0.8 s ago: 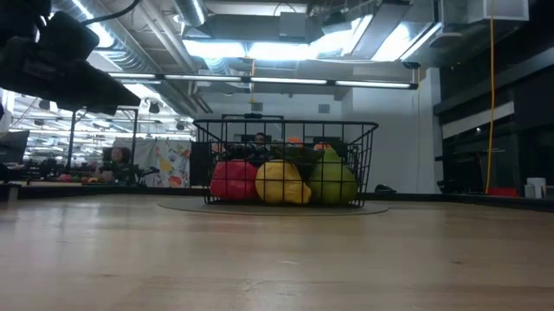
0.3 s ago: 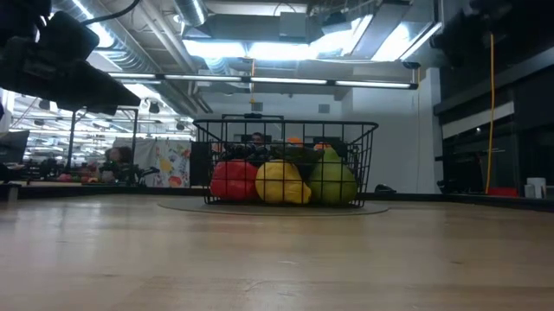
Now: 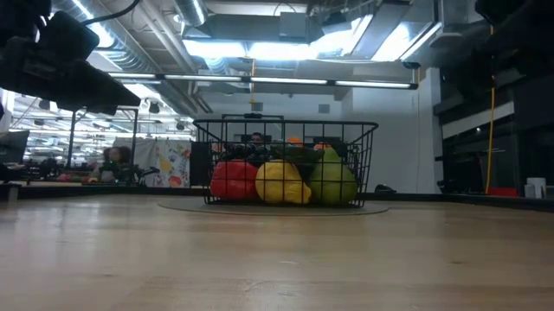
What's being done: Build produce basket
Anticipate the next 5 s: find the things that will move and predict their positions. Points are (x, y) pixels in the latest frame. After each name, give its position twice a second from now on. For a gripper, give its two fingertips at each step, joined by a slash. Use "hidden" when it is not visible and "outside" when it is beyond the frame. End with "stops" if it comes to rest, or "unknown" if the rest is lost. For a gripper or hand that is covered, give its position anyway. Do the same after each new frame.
robot's right gripper: (496, 50)/(453, 79) (542, 73)/(482, 99) (530, 51)/(475, 74) (533, 39)/(477, 60) stops

